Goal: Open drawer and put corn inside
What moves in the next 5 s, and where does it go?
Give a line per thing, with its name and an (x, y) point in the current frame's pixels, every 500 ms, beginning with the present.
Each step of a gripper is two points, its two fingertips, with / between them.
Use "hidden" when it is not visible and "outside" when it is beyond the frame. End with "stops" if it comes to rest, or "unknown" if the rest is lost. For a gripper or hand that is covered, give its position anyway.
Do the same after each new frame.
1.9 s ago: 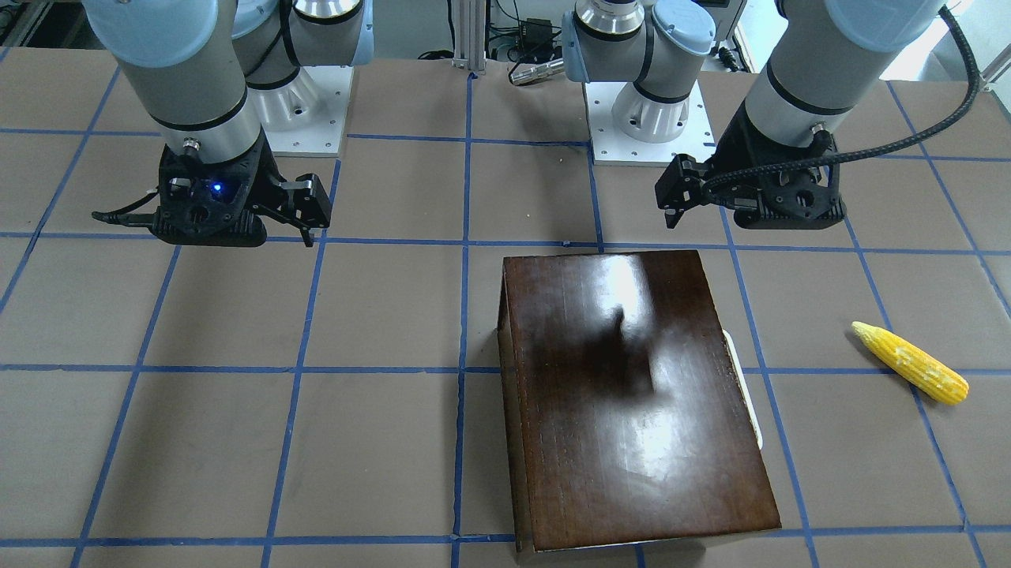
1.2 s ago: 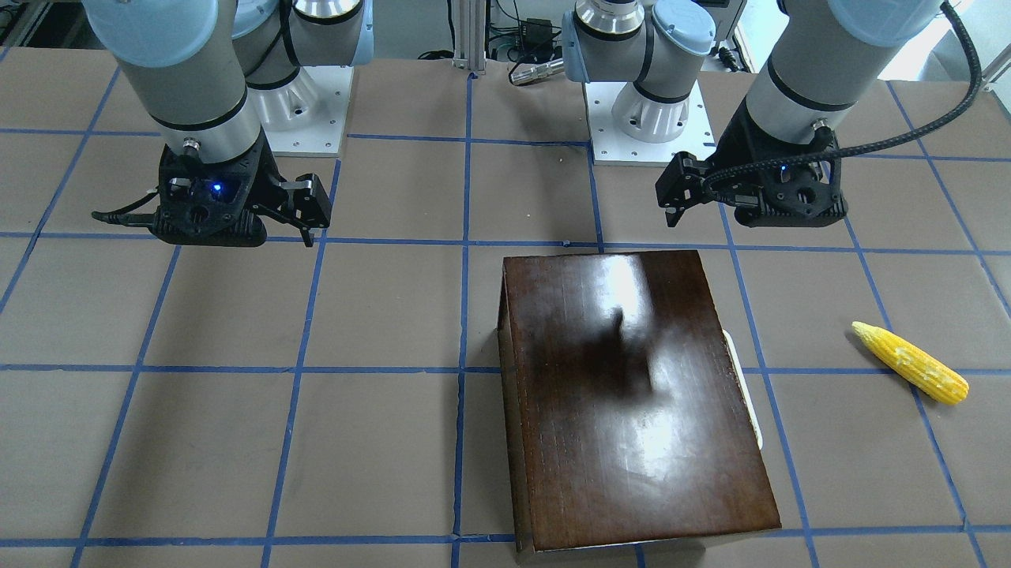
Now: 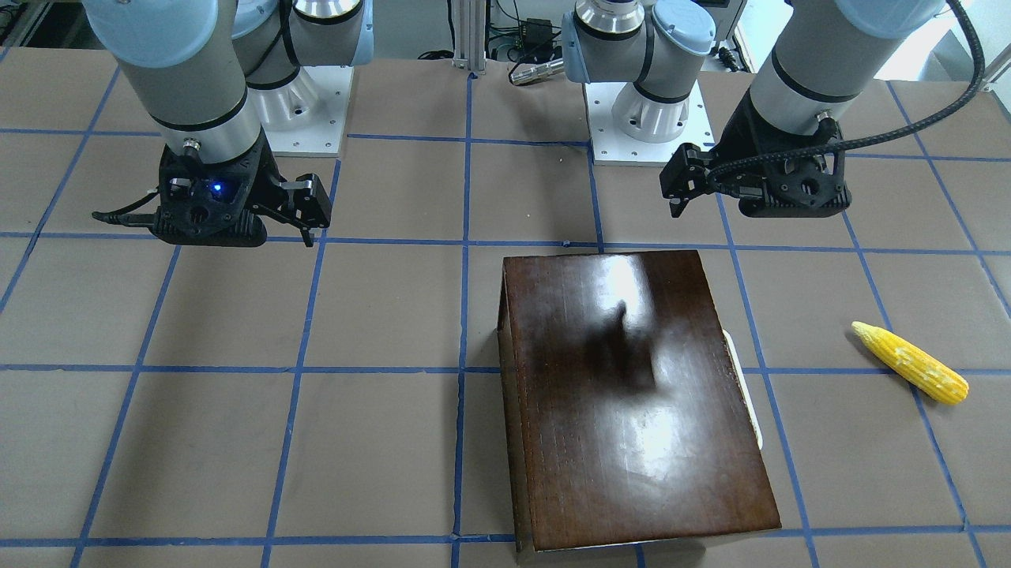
robot's left gripper: (747, 212)/(674, 213) (765, 217)/(692, 219) (835, 256)/(765, 262) (875, 308)/(808, 307) (843, 365)/(785, 360) (812, 386)/(760, 379) (794, 393)/(744, 387) (775, 399)/(729, 392) (766, 398)/(721, 391) (771, 401)/(725, 394) (779, 407)/(733, 398)

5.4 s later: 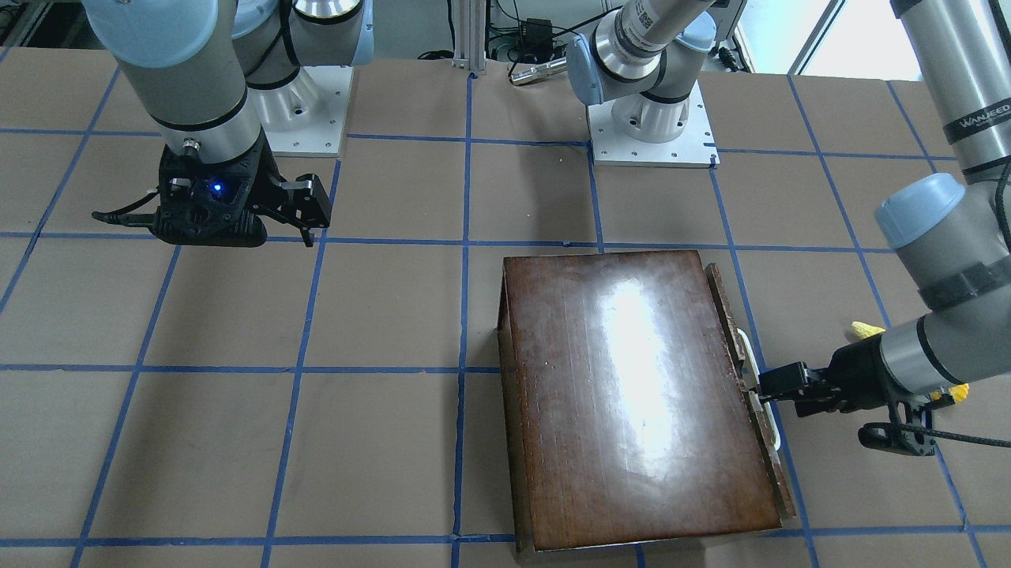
wooden drawer with white handle: (654, 393) (664, 393) (673, 393) (683, 393) (693, 393) (702, 393) (711, 393) (717, 392) stops
robot's left gripper: (792, 410)/(745, 401) (807, 412)/(760, 402) (815, 413)/(768, 403) (824, 413)/(777, 402) (838, 414)/(789, 402) (852, 420)/(802, 407) (859, 421)/(809, 408) (870, 420)/(819, 406) (877, 419)/(824, 405) (883, 419)/(830, 403) (896, 413)/(842, 397)

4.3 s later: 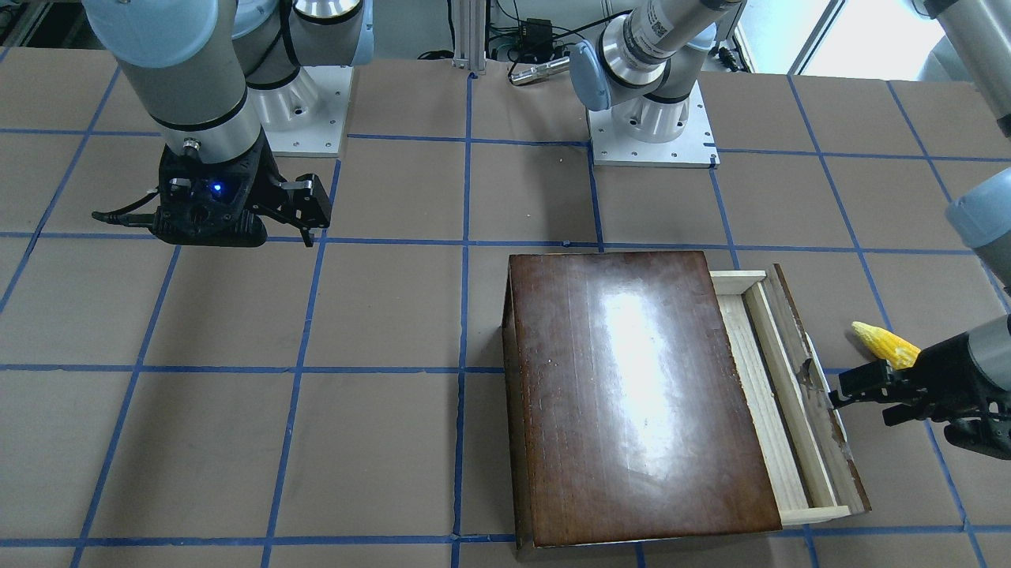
yellow corn cob: (912, 363) (912, 363) (912, 363) (912, 363) (912, 363) (912, 363) (914, 364) (917, 365) (919, 366) (936, 373) (952, 380)
robot's left gripper: (880, 419)/(827, 404) (888, 417)/(834, 401) (922, 393)/(869, 382) (961, 357)/(924, 369) (961, 357)/(928, 376) (945, 349)/(910, 374) (941, 336)/(908, 366) (934, 341)/(901, 370) (923, 358)/(904, 376) (940, 369)/(925, 382) (970, 391)/(956, 399)

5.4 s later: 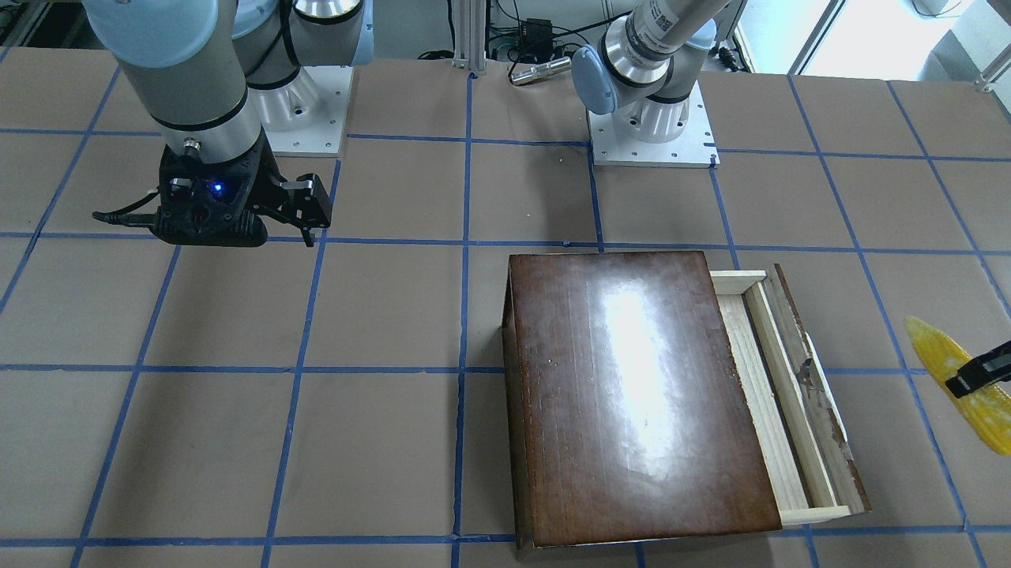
yellow corn cob: (965, 385) (885, 390) (810, 394) (797, 396) (785, 397) (772, 398) stops
robot's left gripper: (965, 387)/(950, 392) (898, 392)/(879, 394) (809, 394)/(790, 393) (784, 390)/(766, 389) (787, 392)/(756, 389) (812, 385)/(748, 380) (806, 367)/(740, 364) (770, 351)/(696, 342) (733, 311)/(657, 306) (691, 285)/(619, 278) (700, 268)/(628, 263)

